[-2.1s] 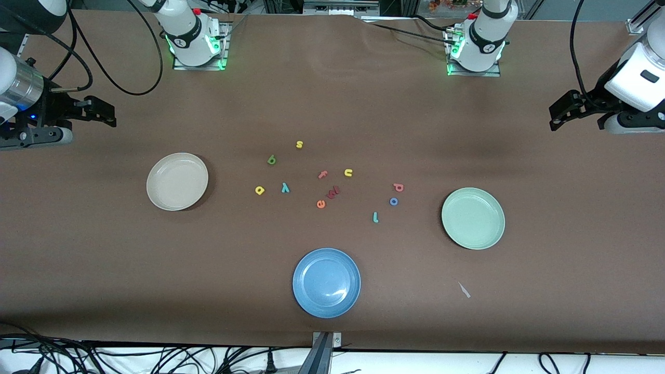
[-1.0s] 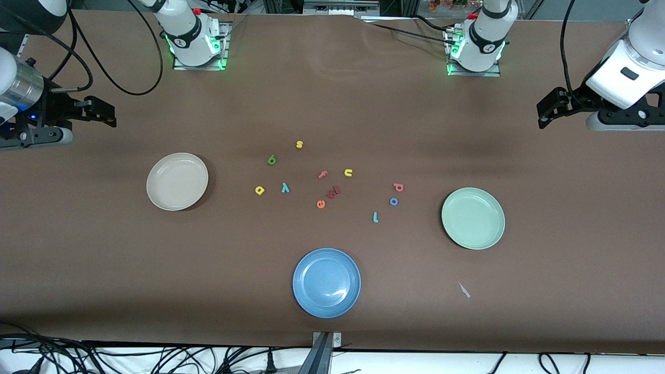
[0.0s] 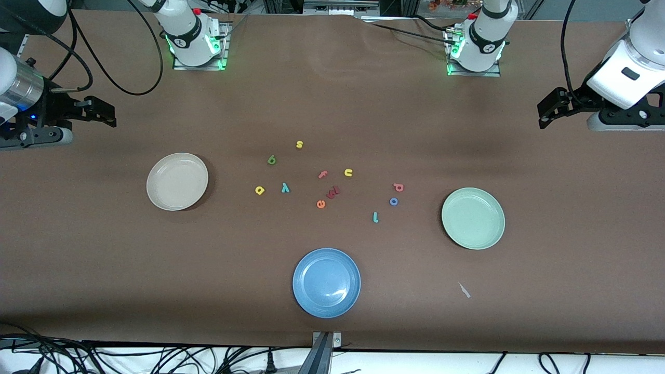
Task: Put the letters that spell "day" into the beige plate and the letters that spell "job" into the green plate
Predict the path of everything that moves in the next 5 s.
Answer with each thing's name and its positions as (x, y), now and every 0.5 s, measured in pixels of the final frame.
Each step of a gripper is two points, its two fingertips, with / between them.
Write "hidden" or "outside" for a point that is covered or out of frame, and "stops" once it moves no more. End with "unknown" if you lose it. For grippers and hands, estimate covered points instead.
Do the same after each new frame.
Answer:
robot's right gripper: (71, 129)/(112, 125) (71, 129)/(112, 125) (71, 129)/(112, 125) (71, 129)/(112, 125) (71, 129)/(112, 125) (71, 129)/(112, 125) (71, 129)/(112, 125) (71, 129)/(112, 125) (76, 131)/(116, 127) (92, 133)/(131, 127) (121, 132)/(159, 129)

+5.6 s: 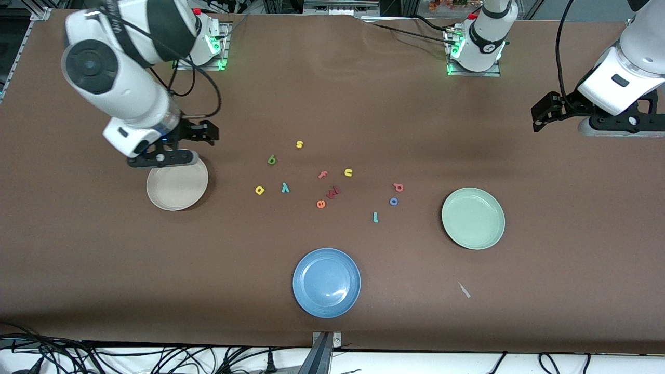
robot's left gripper: (535, 128)/(579, 129) (526, 126)/(569, 128) (488, 139)/(527, 145) (432, 174)/(465, 183) (391, 187)/(419, 197) (383, 196)/(408, 207) (385, 198)/(404, 206) (385, 197)/(401, 204) (391, 201)/(398, 204) (398, 205)/(405, 208) (458, 219)/(465, 223)
robot's right gripper: (172, 146)/(209, 143) (215, 148)/(248, 151) (240, 151)/(269, 158) (250, 153)/(275, 161) (258, 157)/(282, 165) (264, 159)/(283, 166) (266, 161)/(281, 167) (268, 163)/(279, 166) (270, 164)/(277, 166) (247, 167)/(255, 169) (205, 178)/(214, 179)

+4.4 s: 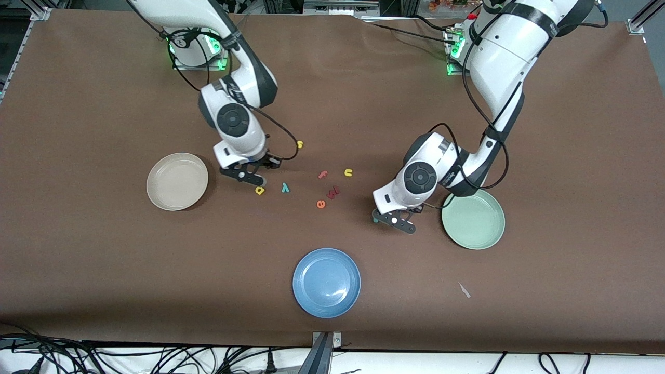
robot's left gripper: (392, 203)/(399, 206) (441, 216)/(448, 220) (466, 214)/(473, 218) (457, 208)/(476, 221) (423, 202)/(451, 206) (397, 200)/(422, 189) (389, 207)/(409, 189) (394, 201)/(412, 181) (395, 200)/(409, 181) (393, 198)/(403, 181) (392, 198)/(400, 183)
robot's right gripper: (259, 165)/(267, 167) (215, 175)/(223, 176) (181, 190)/(190, 190) (177, 194)/(197, 193) (202, 187)/(229, 192) (238, 185)/(261, 197) (247, 187)/(268, 200) (250, 189)/(267, 199) (255, 192)/(263, 197) (252, 191)/(259, 195) (216, 193)/(224, 195)

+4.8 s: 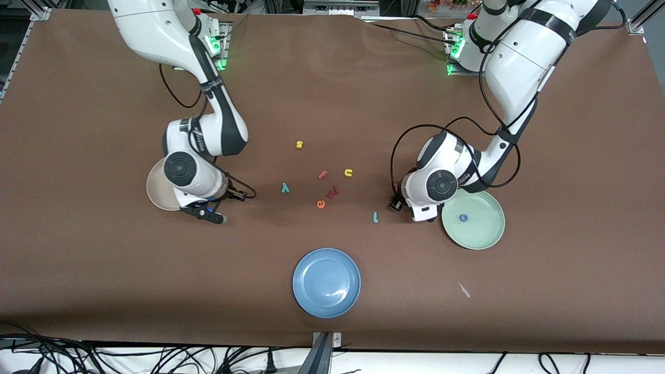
red letter b: (398, 187) (398, 187) (398, 187) (398, 187) hidden hidden hidden hidden hidden hidden (471, 206)
robot's left gripper: (392, 198)/(401, 183) (392, 197)/(400, 182) (393, 193)/(398, 184) (394, 191)/(398, 184) (405, 190)/(409, 182) (433, 202)/(439, 196) (455, 208)/(462, 203) (469, 211)/(476, 206) (469, 211)/(476, 206) (461, 211)/(475, 203) (456, 219)/(480, 205)
robot's right gripper: (228, 195)/(236, 197) (194, 190)/(202, 191) (178, 189)/(196, 188) (200, 186)/(228, 185) (231, 183)/(258, 184) (256, 183)/(283, 184) (267, 189)/(293, 189) (271, 190)/(291, 190) (276, 189)/(292, 189) (281, 190)/(288, 190) (274, 193)/(281, 194)

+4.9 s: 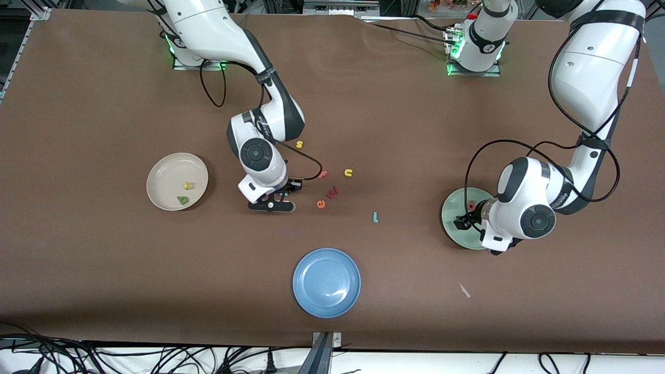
robot's left gripper: (458, 218)/(481, 204) (443, 220)/(469, 207) (413, 212)/(441, 203) (381, 212)/(409, 206) (371, 218)/(400, 218) (366, 214)/(394, 218) (366, 213)/(390, 217) (374, 215)/(383, 216) (376, 218)/(378, 219) (387, 224)/(390, 224) (401, 224)/(403, 224)
robot's right gripper: (279, 192)/(285, 192) (244, 192)/(250, 192) (204, 182)/(211, 181) (184, 184)/(195, 183) (183, 180)/(212, 179) (198, 165)/(228, 166) (192, 155)/(225, 156) (139, 144)/(178, 144) (89, 123)/(129, 126) (72, 126)/(113, 126) (72, 135)/(114, 136)

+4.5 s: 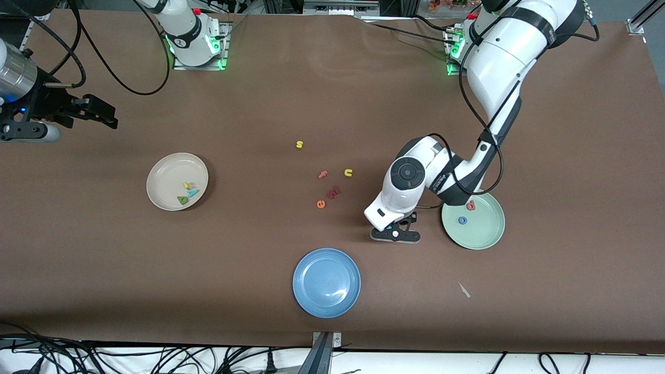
robot's left gripper: (388, 224)/(390, 224) (402, 224)/(404, 224) (435, 226)/(437, 227) (463, 219)/(465, 220) (460, 209)/(462, 209) (455, 208)/(467, 211) (451, 211)/(480, 217) (450, 215)/(480, 221) (451, 206)/(485, 212) (497, 186)/(538, 190) (511, 186)/(553, 188)
robot's right gripper: (72, 126)/(112, 126) (72, 136)/(114, 136) (74, 137)/(116, 137) (74, 137)/(116, 137) stops

